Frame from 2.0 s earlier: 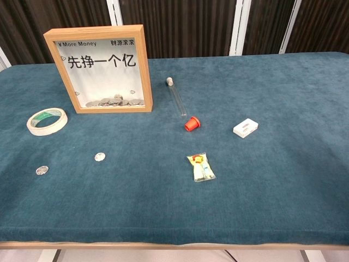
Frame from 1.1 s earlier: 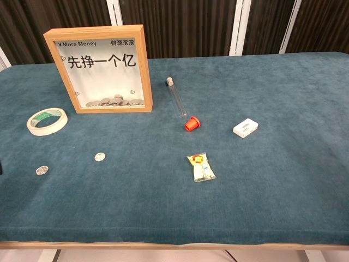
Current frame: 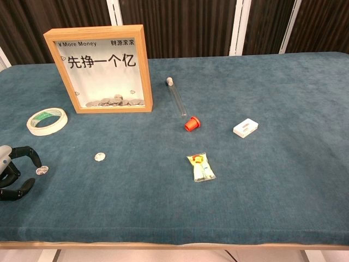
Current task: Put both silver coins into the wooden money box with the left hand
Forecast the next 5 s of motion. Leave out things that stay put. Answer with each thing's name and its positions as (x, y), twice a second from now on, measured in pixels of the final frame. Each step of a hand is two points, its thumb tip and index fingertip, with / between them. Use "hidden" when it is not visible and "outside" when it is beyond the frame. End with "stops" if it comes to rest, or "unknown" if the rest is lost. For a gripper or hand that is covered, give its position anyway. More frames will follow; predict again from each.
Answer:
silver coin: (42, 170) (42, 170) (42, 170) (43, 170) (44, 169) (44, 168) (42, 167) (41, 167) (42, 167) (42, 160) (37, 117)
left robot hand: (34, 179)/(39, 166) (36, 177)/(41, 166) (37, 176)/(43, 167) (38, 176)/(44, 168) (40, 174)/(48, 169) (41, 170)/(48, 169) (41, 169)/(45, 168) (41, 168)/(42, 166) (41, 168)/(41, 165) (42, 161)/(41, 158) (36, 117)/(36, 114)

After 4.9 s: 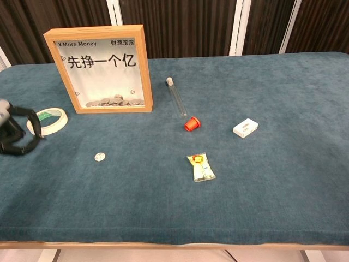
silver coin: (40, 136) (26, 38) (69, 6) (84, 16) (89, 22) (91, 27) (113, 77) (123, 102) stops
left robot hand: (39, 138)/(39, 135) (25, 37)/(23, 33) (69, 6)/(68, 2) (84, 17)/(83, 12) (89, 23)/(87, 18) (90, 27)/(90, 22) (93, 21)/(99, 11) (82, 68)/(91, 59) (80, 130)/(88, 122) (87, 159)/(95, 149) (89, 162)/(96, 152)

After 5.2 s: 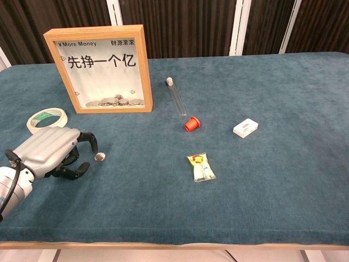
silver coin: (100, 157) (100, 156) (100, 157) (100, 154) (98, 158) (98, 158) (98, 155) (96, 124) (85, 34) (91, 12) (96, 22)
left robot hand: (88, 163)/(96, 153) (91, 164)/(97, 154) (94, 163)/(101, 155) (97, 162)/(103, 155) (98, 159)/(100, 157) (98, 159)/(99, 157) (98, 156)/(98, 153) (96, 124)/(95, 121) (85, 34)/(83, 29) (92, 13)/(90, 8) (96, 23)/(95, 17)

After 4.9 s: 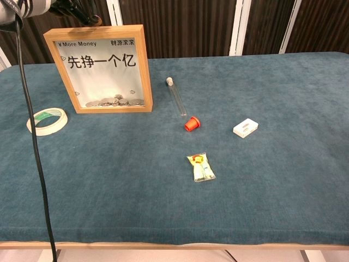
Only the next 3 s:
silver coin: (96, 21) (98, 25) (97, 26) (100, 41) (120, 100) stops
left robot hand: (96, 22)/(95, 16) (97, 26)/(98, 20) (96, 28)/(98, 22) (94, 27)/(97, 20) (80, 28)/(90, 14) (29, 48)/(43, 29) outside

